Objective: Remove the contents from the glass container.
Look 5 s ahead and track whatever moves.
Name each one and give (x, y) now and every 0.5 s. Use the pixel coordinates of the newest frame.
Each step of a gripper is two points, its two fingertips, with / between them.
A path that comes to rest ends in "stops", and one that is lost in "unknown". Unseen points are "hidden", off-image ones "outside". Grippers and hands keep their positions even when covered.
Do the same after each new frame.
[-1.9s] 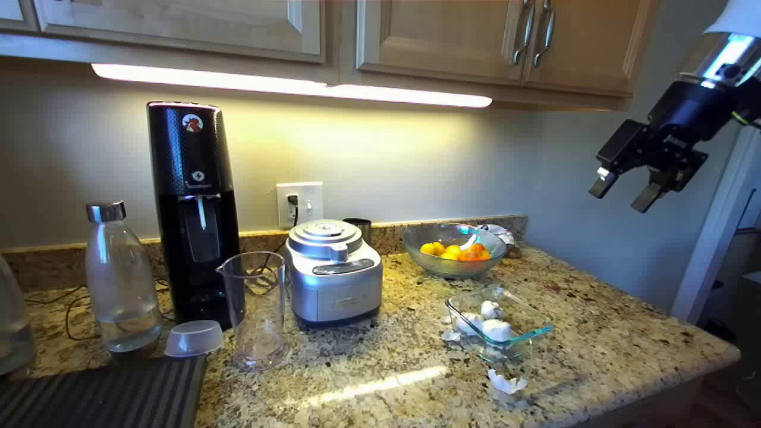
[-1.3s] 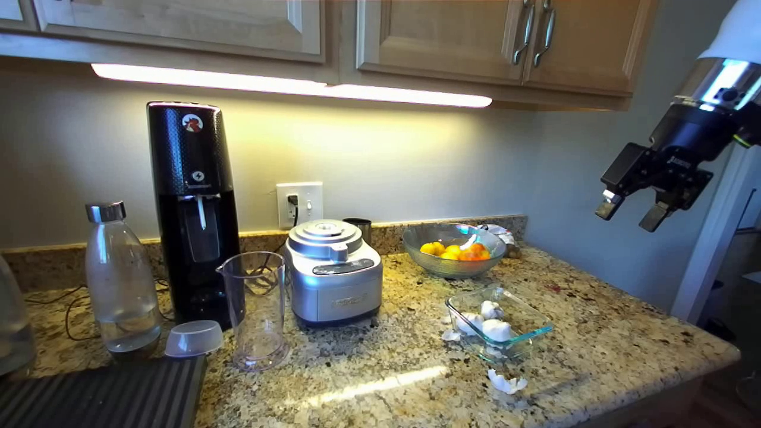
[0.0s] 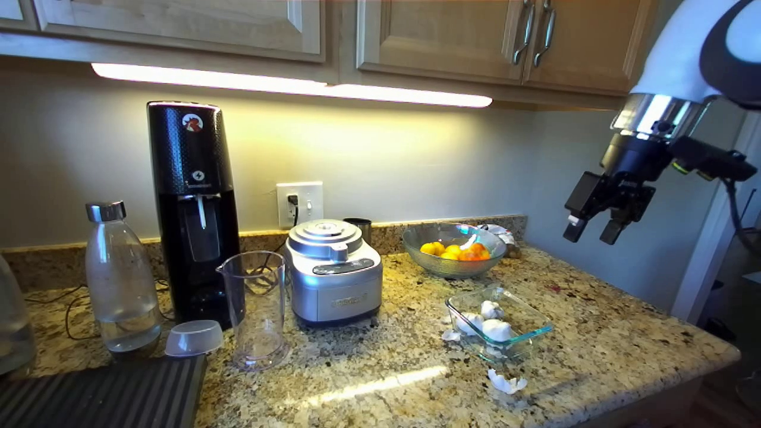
large white garlic bulb: (497, 331) (497, 331) (497, 331) (497, 331) (497, 331) (498, 331) (498, 330) (498, 316) (508, 279) (521, 271) (534, 283)
gripper: (603, 241)/(570, 239) (545, 265)/(518, 270) (522, 280)/(496, 287) (521, 286)/(495, 294) (514, 310)/(490, 322) (510, 324)/(486, 337) (503, 333)/(486, 342) (495, 315)/(479, 323) (504, 275)/(487, 280) (532, 265)/(511, 267) (541, 287)/(520, 287)

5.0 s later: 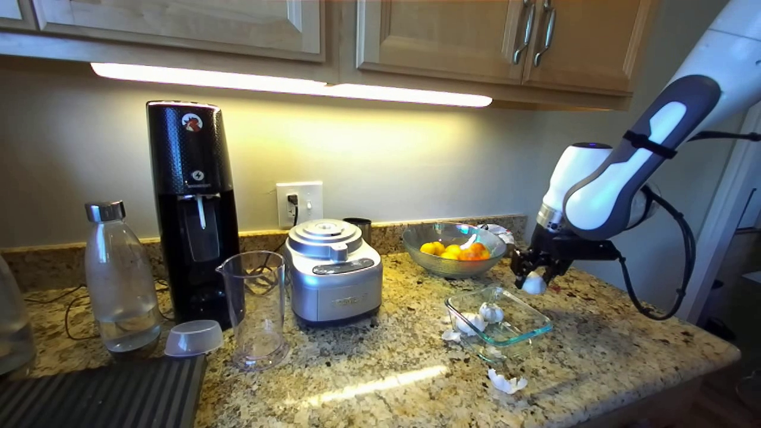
gripper: (541, 287)/(520, 287) (546, 298)/(521, 297) (545, 278)/(513, 277) (525, 261)/(494, 262) (510, 281)/(484, 289) (504, 298)/(486, 312) (497, 307)/(486, 325) (495, 302)/(488, 323) (495, 299)/(491, 322) (489, 314)/(487, 326) (487, 304)/(483, 315)

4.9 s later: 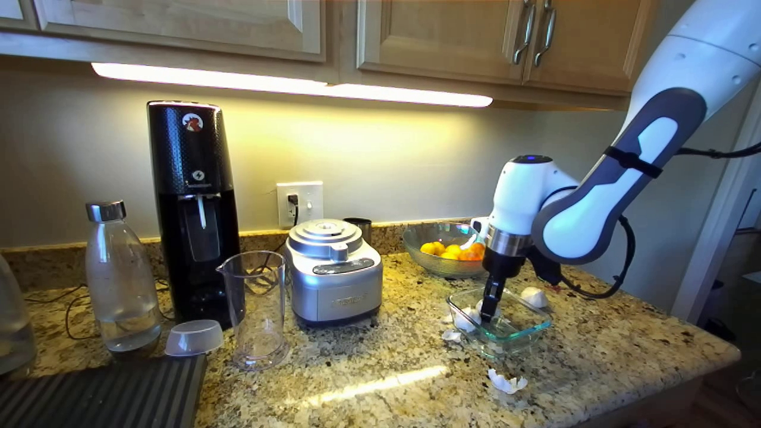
white garlic bulb: (486, 309) (499, 278) (516, 256) (540, 281) (557, 303) (558, 310) (559, 317) stops
white garlic bulb: (467, 319) (476, 316) (483, 314) (483, 314) (483, 314) (483, 314) (481, 314) (474, 315) stops
square glass container: (498, 317) (498, 317) (498, 316) (498, 316) (498, 316) (498, 316) (496, 317) (488, 317) (485, 317) stops
small piece of garlic peel: (452, 336) (452, 336) (452, 336) (452, 336) (452, 336) (452, 336) (450, 336) (443, 335) (440, 335) stops
gripper: (488, 310)/(485, 321) (493, 276)/(486, 285) (520, 258)/(509, 264) (550, 282)/(536, 288) (564, 307)/(549, 313) (565, 309)/(545, 315) (566, 295)/(534, 304) (552, 299)/(522, 309) (525, 272)/(498, 285) (502, 276)/(477, 290) (487, 299)/(463, 314)

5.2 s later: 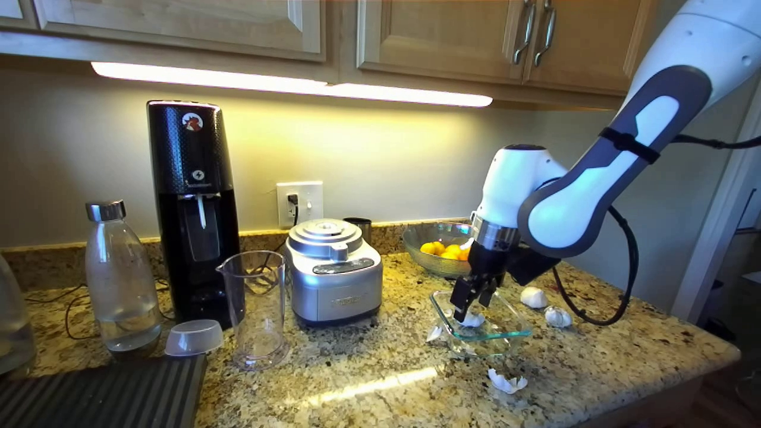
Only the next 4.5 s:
white garlic bulb: (468, 316) (467, 317) (470, 309) (484, 283) (513, 265) (536, 274) (536, 292) (535, 307) (531, 314) (531, 315)
gripper: (482, 305)/(459, 319) (473, 319)/(460, 327) (470, 316)/(461, 322) (486, 289)/(477, 294) (517, 262)/(508, 267) (545, 283)/(534, 287) (548, 305)/(537, 310) (539, 309)/(527, 313) (542, 297)/(519, 304) (548, 265)/(517, 271)

